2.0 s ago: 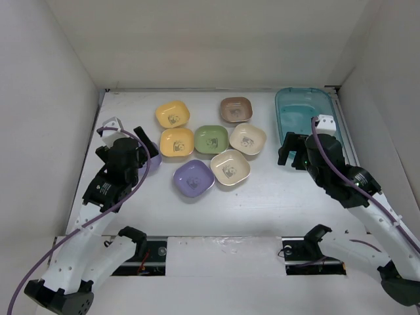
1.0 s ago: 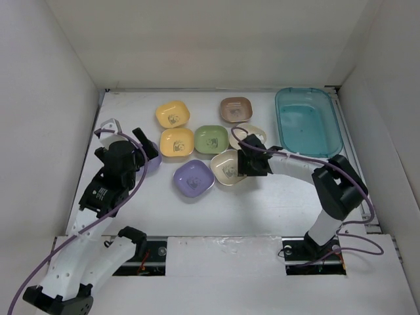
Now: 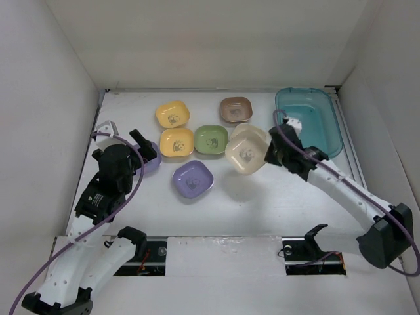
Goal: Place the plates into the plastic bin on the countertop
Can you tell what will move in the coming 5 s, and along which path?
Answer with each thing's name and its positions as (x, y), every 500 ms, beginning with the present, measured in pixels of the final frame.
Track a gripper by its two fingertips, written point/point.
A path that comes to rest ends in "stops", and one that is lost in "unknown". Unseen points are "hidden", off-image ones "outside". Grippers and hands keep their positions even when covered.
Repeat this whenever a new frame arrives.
cream square plate: (247, 152) (286, 127) (304, 121) stops
cream square plate: (247, 139) (247, 139) (247, 139) (247, 139) (248, 141) (252, 132) (255, 123) (270, 111) (285, 113) (301, 115) (305, 116)
robot's left gripper: (125, 153)/(149, 141) (144, 153)/(167, 145) (158, 180)/(177, 169) (158, 171)/(178, 160) (153, 162)/(174, 152) (153, 162)/(175, 153) (153, 162)/(175, 153) (154, 163)/(175, 153) stops
robot's right gripper: (268, 155)/(268, 155) (319, 115)/(320, 116) (302, 112)/(318, 124) (240, 132)/(258, 133) (250, 149)/(267, 153) (259, 154)/(263, 155) (266, 150)/(266, 150) (302, 116)/(302, 116) (321, 129)/(321, 129) (314, 117)/(322, 130) (265, 98)/(282, 112)

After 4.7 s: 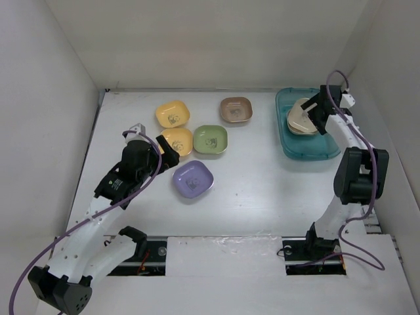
green square plate: (211, 139) (211, 139) (211, 139) (227, 136) (254, 123) (286, 117) (306, 114) (305, 116) stops
purple square plate: (193, 179) (193, 179) (193, 179) (193, 179) (193, 179) (193, 179) (193, 179) (193, 179) (193, 179) (221, 159) (274, 125)
robot's left gripper: (156, 163)/(178, 154) (157, 162)/(178, 153) (157, 162)/(178, 154) (156, 162)/(178, 154) (157, 162)/(178, 154) (157, 162)/(178, 154) (159, 162)/(180, 155) (156, 162)/(177, 153) (142, 168)/(161, 154) (142, 168)/(162, 154) (146, 166)/(167, 154)
robot's right gripper: (306, 110)/(318, 126) (230, 115)/(249, 122) (225, 141)/(238, 144) (235, 144)/(235, 144) (280, 121)/(280, 121) (321, 122)/(321, 122) (315, 105)/(331, 118) (233, 119)/(253, 122) (200, 175)/(214, 171) (225, 172)/(225, 172) (302, 119)/(302, 119)

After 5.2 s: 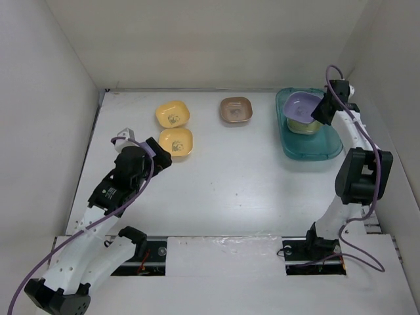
purple square plate: (303, 107) (304, 119) (304, 118) (304, 118) (304, 118) (304, 118) (304, 118) (304, 118) (304, 118) hidden hidden
yellow square plate: (176, 142) (176, 142) (176, 142) (176, 142) (194, 142) (240, 131) (296, 110) (301, 114) (304, 117) stops
robot's left gripper: (148, 165)/(169, 153) (152, 164)/(172, 154) (151, 163)/(172, 152) (141, 163)/(160, 150) (143, 164)/(163, 151) (146, 163)/(166, 151) (147, 163)/(168, 152) stops
robot's right gripper: (316, 118)/(316, 118) (309, 119)/(323, 129) (234, 109)/(256, 111) (187, 146)/(205, 144) (201, 143)/(202, 143) (257, 125)/(257, 125) (311, 116)/(311, 116) (319, 104)/(328, 108) (265, 100)/(281, 103) (249, 106)/(264, 107) (250, 114)/(257, 114)

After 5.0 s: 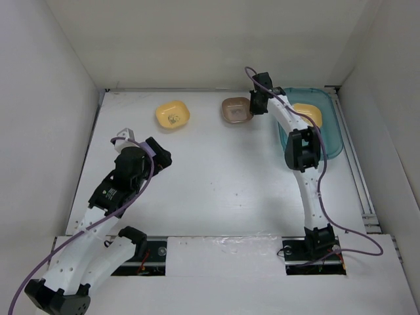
brown square plate: (238, 110) (250, 93) (301, 98) (299, 111) (304, 110) hidden (305, 116) stops
purple square plate: (143, 158) (143, 158) (143, 158) (143, 158) (143, 158) (143, 158) (143, 157) (148, 147) (175, 135) (207, 135) (248, 119)
robot's left gripper: (148, 164)/(169, 153) (148, 164)/(169, 153) (147, 164)/(167, 152) (145, 164)/(165, 152) (146, 164)/(166, 152) (131, 169)/(147, 151) (125, 183)/(133, 164) (140, 167)/(140, 167) (165, 154)/(165, 154) (179, 148)/(180, 147) (177, 138)/(197, 129)
robot's right gripper: (253, 114)/(254, 114) (270, 96)/(270, 96) (318, 113)/(318, 113) (316, 118)/(316, 118) (311, 111)/(328, 119) (226, 117)/(247, 115) (214, 150)/(234, 145) (215, 144)/(235, 139) (197, 144)/(217, 139) (205, 136)/(224, 135) (238, 124)/(238, 124)

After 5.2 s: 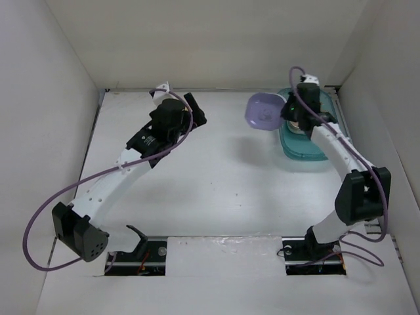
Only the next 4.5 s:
purple square plate: (266, 112) (293, 112) (306, 116) (306, 116) hidden hidden (306, 116) stops
yellow square plate: (173, 114) hidden (173, 114) (173, 114) (187, 113) (206, 114) (223, 115) (295, 101) (304, 108) (306, 115)
robot's left gripper: (179, 122)/(202, 112) (155, 107)/(174, 94) (149, 109)/(167, 97) (155, 121)/(162, 115) (167, 122)/(167, 122) (205, 116)/(205, 116) (201, 122)/(215, 119) (177, 120)/(200, 114) (162, 144)/(186, 139) (149, 133)/(175, 126)
robot's right gripper: (282, 111)/(282, 111) (323, 113)/(323, 113) (307, 91)/(325, 100) (271, 96)/(292, 99) (262, 101)/(285, 101) (239, 117)/(260, 116) (237, 118)/(237, 118) (309, 108)/(309, 108) (311, 110)/(326, 118) (295, 93)/(321, 100)

